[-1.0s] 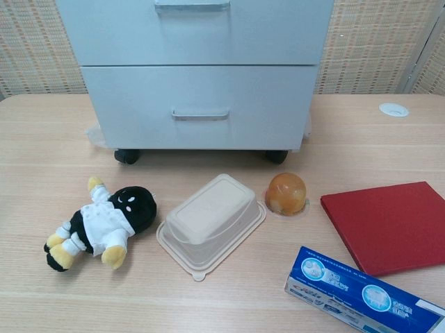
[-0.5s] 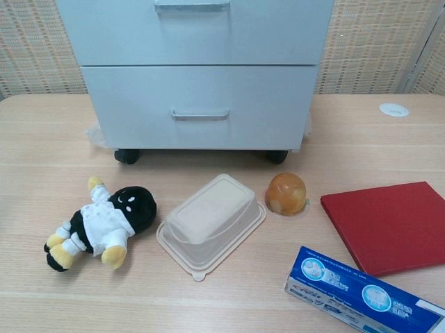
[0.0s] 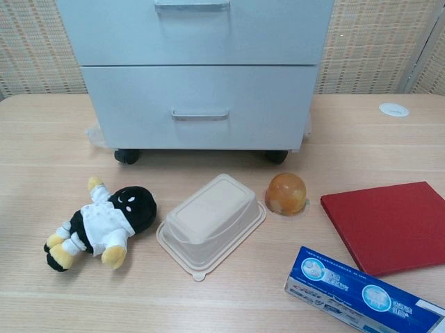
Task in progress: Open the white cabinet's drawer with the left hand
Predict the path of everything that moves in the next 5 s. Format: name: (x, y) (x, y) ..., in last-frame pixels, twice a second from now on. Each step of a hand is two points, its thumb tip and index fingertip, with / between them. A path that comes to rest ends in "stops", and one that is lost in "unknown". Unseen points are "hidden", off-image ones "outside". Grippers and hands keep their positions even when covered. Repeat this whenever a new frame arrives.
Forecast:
white cabinet drawer with handle: (196, 25) (196, 25) (196, 25) (196, 25) (196, 25) (196, 27) (193, 31) (191, 36) (188, 41) (187, 45) (186, 46)
left robot hand: outside (10, 5)/(57, 11) outside outside (139, 0)/(174, 4) (147, 0)/(181, 7) (142, 1)/(177, 12) (127, 3)/(169, 18) (113, 4)/(162, 24) (95, 7)/(153, 23) (67, 0)/(129, 0)

